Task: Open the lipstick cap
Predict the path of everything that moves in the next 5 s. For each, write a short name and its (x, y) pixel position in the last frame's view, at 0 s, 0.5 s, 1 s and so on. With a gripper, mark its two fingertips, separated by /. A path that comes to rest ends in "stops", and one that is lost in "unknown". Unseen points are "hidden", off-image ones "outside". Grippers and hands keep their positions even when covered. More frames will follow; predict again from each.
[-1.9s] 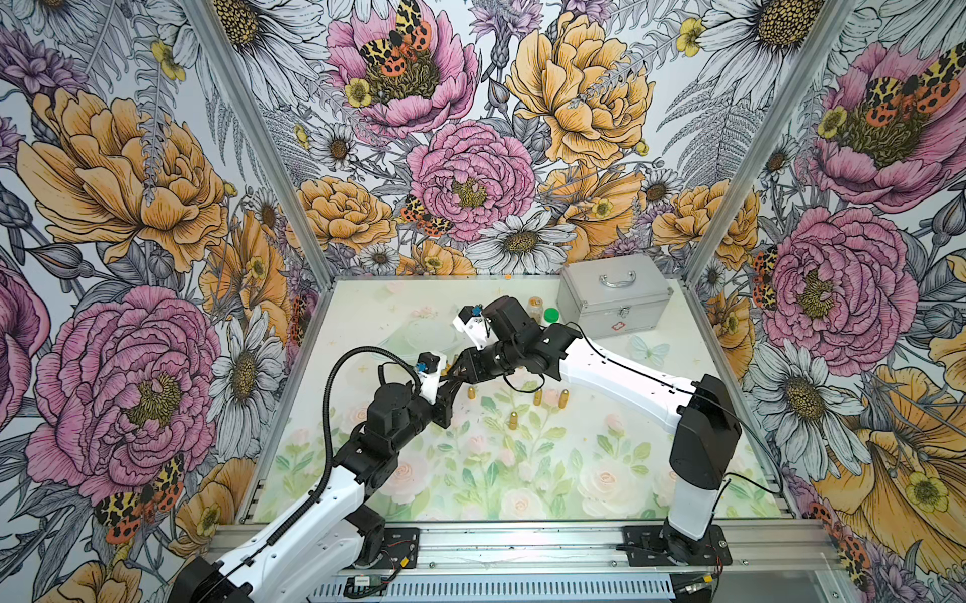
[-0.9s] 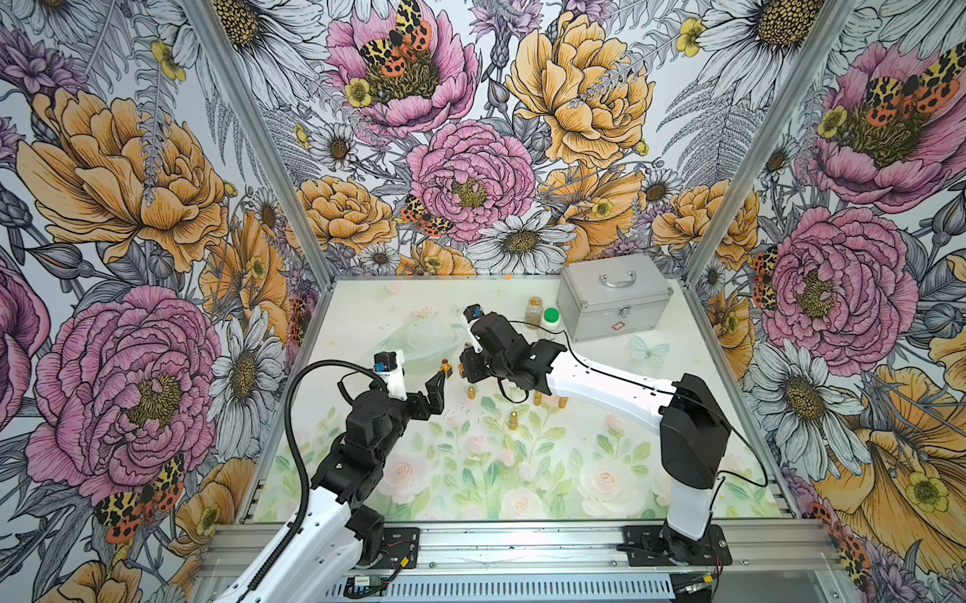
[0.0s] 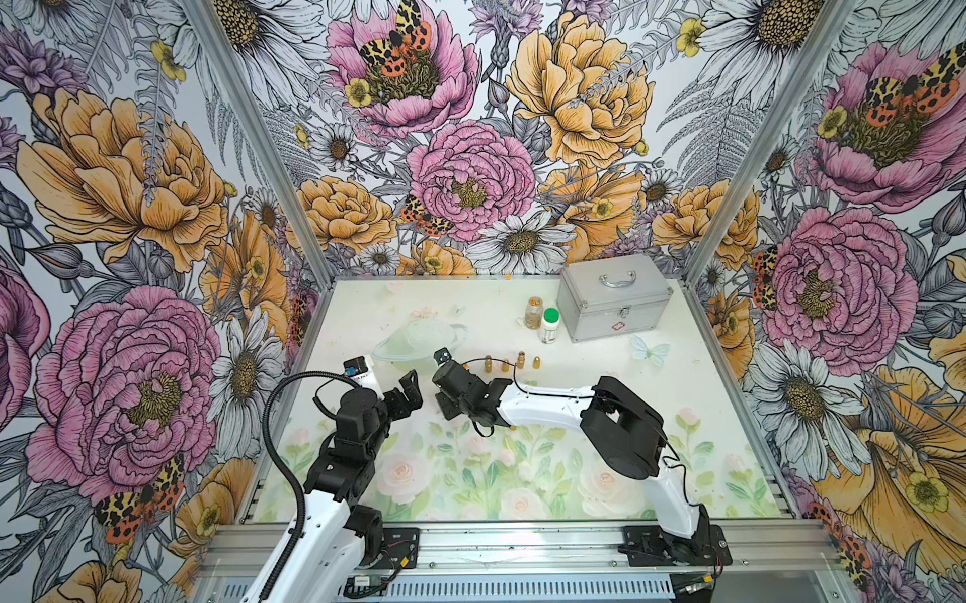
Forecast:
robot's left gripper: (377, 384)/(414, 373) (377, 385)/(414, 373) (377, 384)/(414, 373) (377, 385)/(414, 373) (377, 385)/(414, 373) (379, 377)/(416, 367) (407, 386)/(445, 383) (427, 393)/(466, 399) stops
robot's right gripper: (445, 392)/(451, 389) (443, 392)/(449, 388) (443, 393)/(450, 390) (443, 394)/(451, 389) (441, 395)/(453, 388) (442, 372)/(459, 364) (485, 374)/(507, 369) (502, 409)/(522, 405) (507, 421)/(522, 418) (507, 423)/(517, 420) (507, 422)/(515, 421)

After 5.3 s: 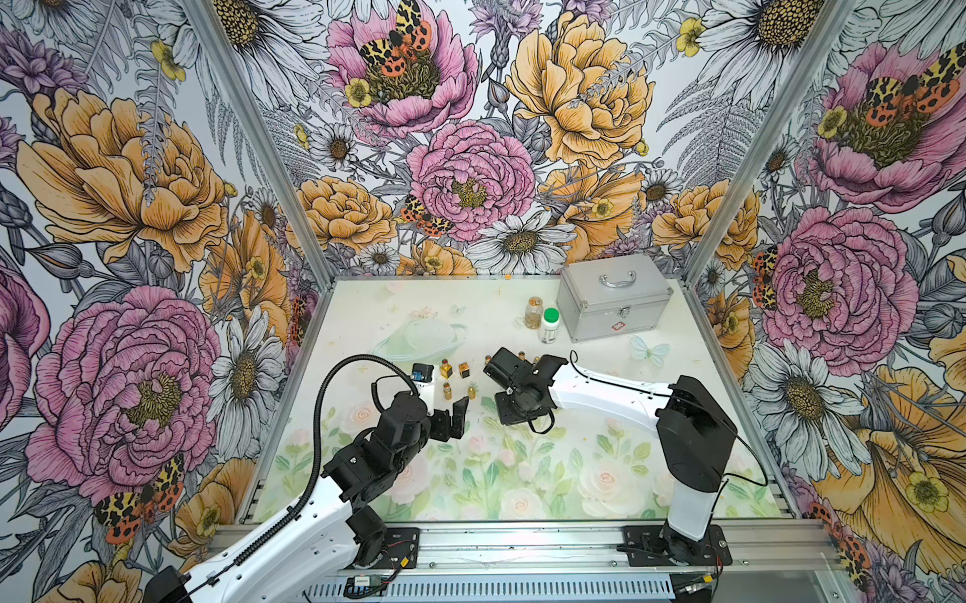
gold lipstick base: hidden hidden (516, 398) (513, 399) (513, 398) (511, 396) (510, 395) (510, 395) (509, 393) (502, 393) (488, 391)
robot's left gripper: (428, 391)/(467, 400) (475, 399)/(502, 422) (501, 403)/(516, 421) (511, 397)/(520, 408) (514, 399)/(519, 405) (511, 398)/(516, 404) (508, 398)/(514, 404) (508, 398)/(513, 404) (507, 396)/(512, 402) (497, 404)/(503, 409) (484, 395)/(490, 400)
robot's right gripper: (509, 415)/(516, 413) (516, 396)/(523, 394) (516, 394)/(522, 393) (512, 397)/(518, 396) (511, 395)/(517, 395) (511, 387)/(524, 385) (510, 386)/(519, 385) (511, 385)/(517, 385) (511, 382)/(516, 382) (515, 364)/(521, 364) (516, 372)/(522, 371)

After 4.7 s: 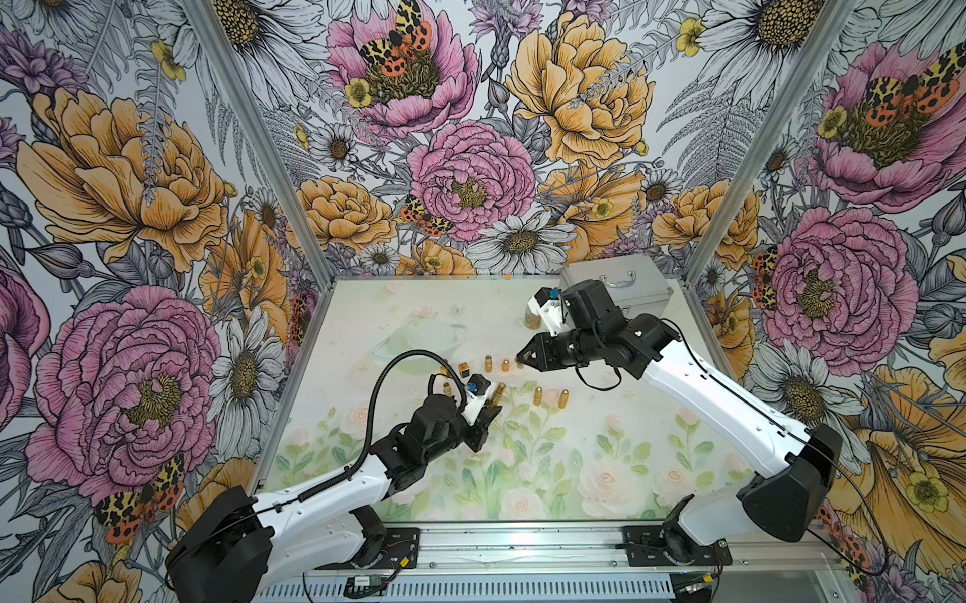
gold lipstick base: (498, 393) (482, 389) (473, 387) (471, 387) (471, 387) (476, 386) (479, 384) (481, 383) stops
gold lipstick cap: (519, 362) hidden hidden hidden hidden hidden hidden hidden hidden hidden (510, 387)
robot's left gripper: (494, 403)/(500, 408) (477, 396)/(484, 400) (471, 394)/(478, 398) (469, 394)/(476, 398) (468, 394)/(475, 398) (470, 397)/(477, 401) (479, 392)/(485, 396) (480, 391)/(486, 395) (480, 391)/(487, 395) (480, 391)/(487, 395) (463, 379)/(497, 399)
robot's right gripper: (519, 358)/(524, 357) (509, 381)/(515, 380) (509, 390)/(515, 389) (508, 389)/(514, 388) (504, 387)/(516, 385) (504, 362)/(521, 360) (490, 381)/(507, 378) (476, 387)/(489, 385) (475, 387)/(483, 386) (475, 386)/(481, 386) (485, 373)/(491, 372)

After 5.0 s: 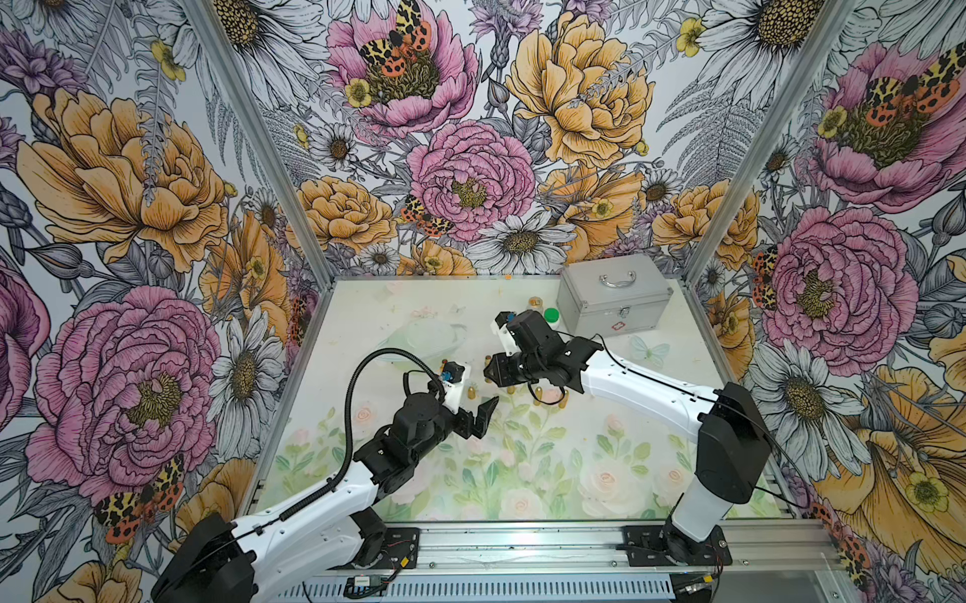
robot's left gripper: (463, 379)/(497, 399) (434, 384)/(471, 393) (429, 385)/(467, 392) (429, 386)/(467, 392) (429, 386)/(467, 392) (429, 385)/(466, 392) (431, 387)/(468, 394) (457, 388)/(494, 403) (471, 390)/(507, 409) stops
robot's right gripper: (485, 373)/(491, 372) (489, 384)/(495, 382) (489, 386)/(496, 384) (488, 384)/(494, 382) (486, 386)/(495, 383) (484, 385)/(496, 381) (483, 364)/(498, 359) (529, 369)/(546, 364) (531, 391)/(546, 387) (533, 397)/(543, 394) (534, 398)/(541, 396)

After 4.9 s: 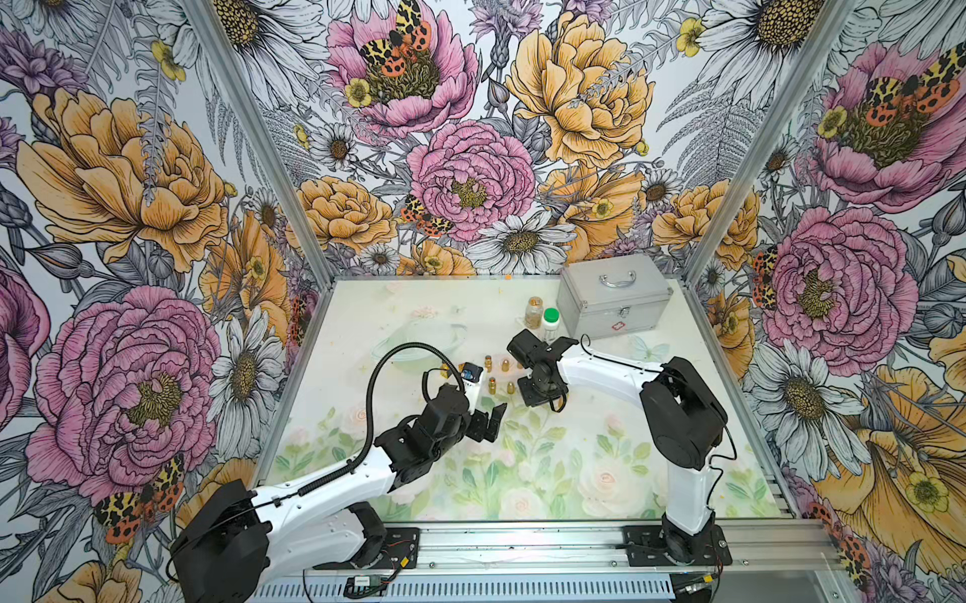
gold lipstick base: hidden hidden (527, 396) (522, 396) (518, 396) (518, 395) (518, 395) (518, 392) (521, 386) (513, 392) (506, 389)
robot's left gripper: (469, 389)/(505, 406) (469, 389)/(505, 407) (490, 389)/(512, 407) (513, 396)/(523, 409) (522, 398)/(527, 404) (522, 396)/(526, 403) (521, 396)/(526, 402) (519, 396)/(524, 402) (519, 390)/(525, 396) (511, 400)/(516, 406) (505, 396)/(510, 401)
robot's right gripper: (534, 398)/(542, 396) (532, 396)/(539, 394) (527, 392)/(534, 390) (519, 397)/(526, 395) (517, 395)/(524, 394) (517, 392)/(528, 390) (519, 387)/(529, 385) (519, 383)/(526, 382) (522, 378)/(527, 376) (536, 357)/(541, 357) (543, 374)/(549, 374)

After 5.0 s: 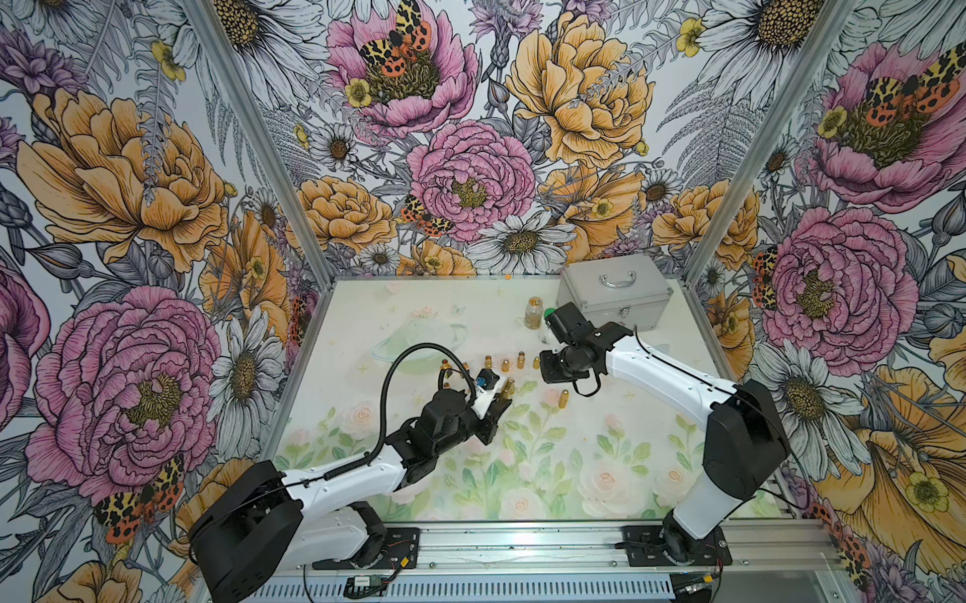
robot's left gripper: (505, 396)/(510, 401) (500, 397)/(506, 402) (497, 396)/(503, 401) (496, 395)/(501, 400) (496, 395)/(502, 400) (500, 388)/(506, 393) (501, 389)/(507, 394) (501, 389)/(507, 394) (498, 386)/(510, 396) (480, 378)/(513, 401) (465, 383)/(500, 400)
robot's right gripper: (543, 374)/(549, 374) (539, 379)/(545, 378) (539, 380)/(545, 379) (535, 379)/(546, 377) (532, 365)/(548, 363) (506, 389)/(522, 385) (497, 384)/(508, 382) (495, 387)/(503, 386) (496, 384)/(502, 383) (520, 365)/(526, 364) (528, 384)/(535, 383)

